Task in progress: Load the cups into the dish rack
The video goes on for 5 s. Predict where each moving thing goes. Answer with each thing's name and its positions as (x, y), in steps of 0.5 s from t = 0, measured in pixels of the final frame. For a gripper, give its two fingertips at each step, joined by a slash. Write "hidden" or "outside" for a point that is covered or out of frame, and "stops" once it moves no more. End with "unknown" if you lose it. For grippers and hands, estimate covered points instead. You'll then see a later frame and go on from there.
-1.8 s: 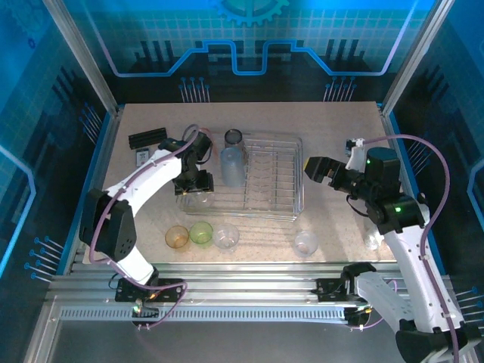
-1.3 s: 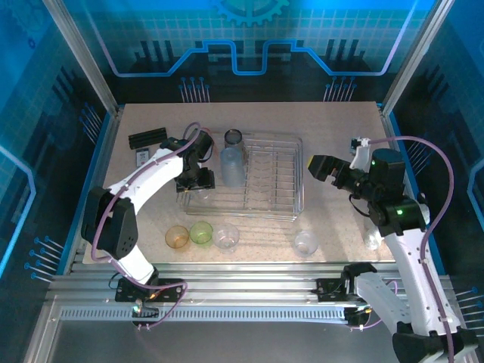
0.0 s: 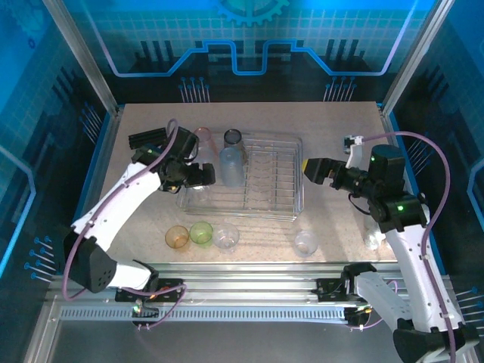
clear faceted cup: (226, 237) (226, 237) (226, 237) hidden hidden hidden hidden (241, 210) (245, 180) (234, 173) (226, 167)
robot's left gripper: (180, 183)/(208, 179) (168, 185)/(197, 182) (148, 187)/(178, 181) (141, 187)/(171, 179) (141, 188)/(171, 181) (141, 189)/(171, 181) (143, 189)/(173, 182) (168, 177)/(193, 180) (205, 176)/(220, 185) (213, 176)/(223, 186) (212, 175)/(223, 184)
robot's right gripper: (304, 163)/(323, 166) (262, 194)/(279, 186) (230, 237)/(245, 221) (221, 256)/(229, 243) (222, 256)/(227, 246) (224, 248)/(224, 248) (227, 244)/(227, 244) (246, 208)/(247, 208) (253, 177)/(253, 177) (243, 171)/(243, 170) (241, 169)/(241, 169)

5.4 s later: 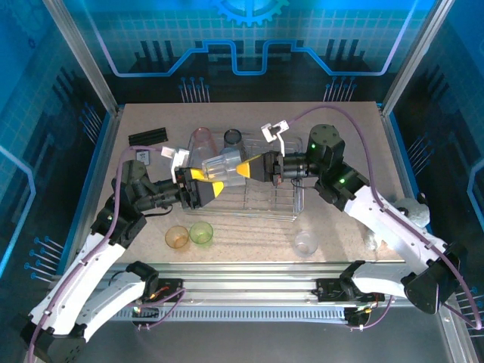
clear faceted cup: (223, 169) (222, 169) (218, 173) (221, 173) (225, 173) (228, 173) (228, 182) (228, 186) (228, 189) stops
robot's left gripper: (215, 175)/(222, 184) (215, 176)/(221, 183) (213, 175)/(221, 182) (214, 176)/(221, 181) (203, 172)/(217, 173) (212, 181)/(229, 183) (213, 187)/(231, 188) (217, 194)/(234, 196) (219, 192)/(236, 194) (219, 191)/(236, 193) (213, 192)/(230, 195)
robot's right gripper: (239, 169)/(239, 169) (238, 169)/(238, 169) (234, 173)/(234, 173) (233, 174)/(240, 171) (272, 172)/(297, 164) (301, 170)/(323, 168) (299, 175)/(322, 172) (299, 177)/(323, 174) (301, 177)/(325, 174) (308, 173)/(334, 171) (309, 173)/(335, 171)

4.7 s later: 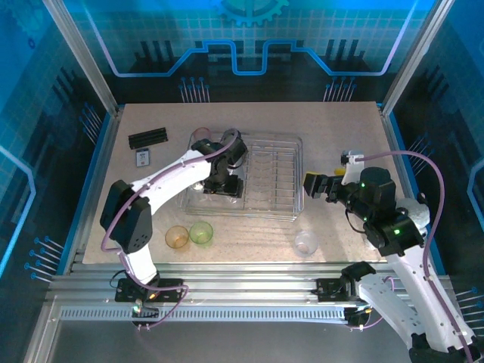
robot's left gripper: (217, 193)/(234, 195) (211, 195)/(229, 198) (217, 197)/(234, 202) (222, 199)/(238, 205) (215, 198)/(239, 208) (212, 189)/(239, 199) (185, 179)/(215, 184) (131, 178)/(162, 172) (98, 189)/(127, 179) (87, 195)/(116, 185) (80, 200)/(110, 190)
robot's right gripper: (308, 173)/(335, 171) (309, 173)/(335, 171) (310, 174)/(336, 174) (312, 175)/(338, 176) (313, 177)/(340, 177) (307, 178)/(329, 176) (290, 181)/(310, 175) (247, 199)/(264, 184) (203, 231)/(210, 211) (187, 263)/(185, 244) (173, 260)/(170, 248)

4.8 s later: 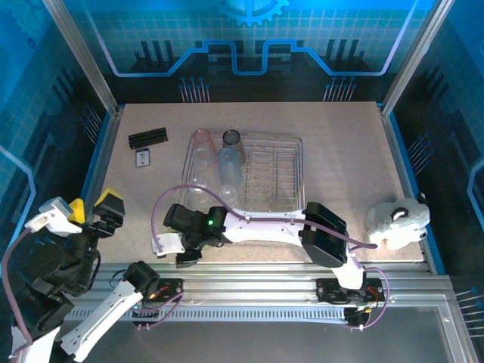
amber cup: hidden hidden hidden hidden hidden hidden hidden (246, 166) (254, 158) (262, 150) (258, 149)
robot's left gripper: (81, 199)/(111, 188) (79, 200)/(109, 190) (78, 201)/(109, 191) (80, 201)/(111, 191) (82, 201)/(113, 191) (84, 200)/(115, 190) (128, 178)/(159, 180) (215, 163)/(235, 174) (245, 157)/(259, 163) (253, 153)/(262, 158) (254, 149)/(260, 152)
robot's right gripper: (178, 262)/(176, 248) (172, 260)/(170, 248) (174, 257)/(171, 244) (175, 254)/(173, 241) (178, 253)/(178, 246) (178, 247)/(178, 246) (197, 197)/(197, 197) (265, 168)/(265, 168) (275, 159)/(275, 159) (272, 155)/(272, 155) (271, 149)/(271, 149)

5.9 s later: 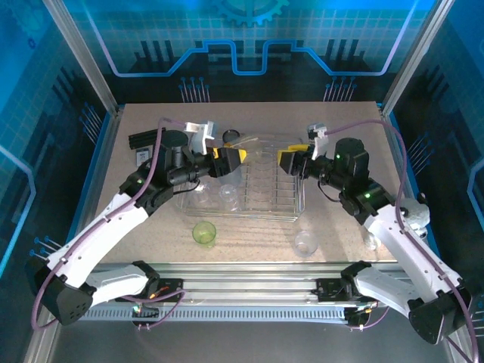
wire dish rack: (242, 176) (242, 176) (242, 176) (240, 177) (232, 179) (223, 182) (217, 187) (214, 191) stops
clear faceted cup: (229, 197) (229, 197) (229, 197) (227, 198) (218, 202) (210, 207) (203, 212) (200, 216) stops
clear plastic cup: (200, 192) (200, 192) (200, 192) (198, 193) (189, 198) (180, 202) (174, 208) (171, 212) (171, 212) hidden hidden
amber cup: (246, 149) (232, 159) (230, 162) (228, 164) (227, 164) (229, 164) (229, 164) (234, 162) (245, 162) hidden hidden
green cup: (204, 234) (204, 234) (204, 234) (204, 234) (204, 234) (204, 235) (202, 240) stops
pink cup: (203, 142) (203, 142) (203, 142) (201, 143) (193, 146) hidden hidden hidden hidden (172, 160) (172, 160)
dark grey cup: (233, 146) (233, 146) (233, 146) (231, 146) (221, 149) (213, 153) (207, 157) hidden hidden hidden (203, 161)
frosted blue cup: (230, 167) (230, 167) (230, 167) (228, 168) (218, 171) (210, 176) (203, 180) (200, 184) stops
robot's left gripper: (231, 153)/(242, 154) (215, 165)/(229, 165) (213, 167)/(227, 167) (211, 168)/(225, 169) (211, 169)/(225, 170) (212, 169)/(227, 169) (212, 170)/(227, 170) (215, 167)/(230, 167) (233, 166)/(249, 169) (248, 160)/(263, 167) (247, 166)/(260, 174)
robot's right gripper: (279, 152)/(289, 149) (298, 172)/(307, 172) (302, 180)/(304, 180) (301, 180)/(301, 180) (292, 182)/(292, 182) (283, 186)/(283, 186) (277, 189)/(278, 189) (270, 190)/(279, 186) (302, 170)/(316, 168) (318, 185)/(332, 183) (320, 186)/(334, 183)

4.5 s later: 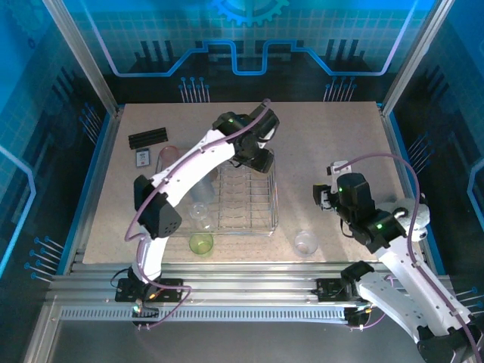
robot's left gripper: (248, 161)/(263, 167) (247, 166)/(260, 174) (249, 165)/(261, 174) (249, 163)/(260, 173) (245, 159)/(262, 173) (241, 156)/(261, 171) (218, 144)/(246, 155) (175, 168)/(206, 171) (145, 184)/(176, 180) (128, 201)/(157, 197) (128, 204)/(159, 201)
robot's right gripper: (318, 185)/(332, 183) (320, 186)/(334, 183) (320, 186)/(334, 183) (320, 186)/(335, 184) (319, 187)/(334, 184) (318, 188)/(333, 185) (313, 184)/(327, 182) (264, 211)/(277, 208) (222, 239)/(236, 231) (207, 248)/(219, 242) (210, 246)/(216, 242)

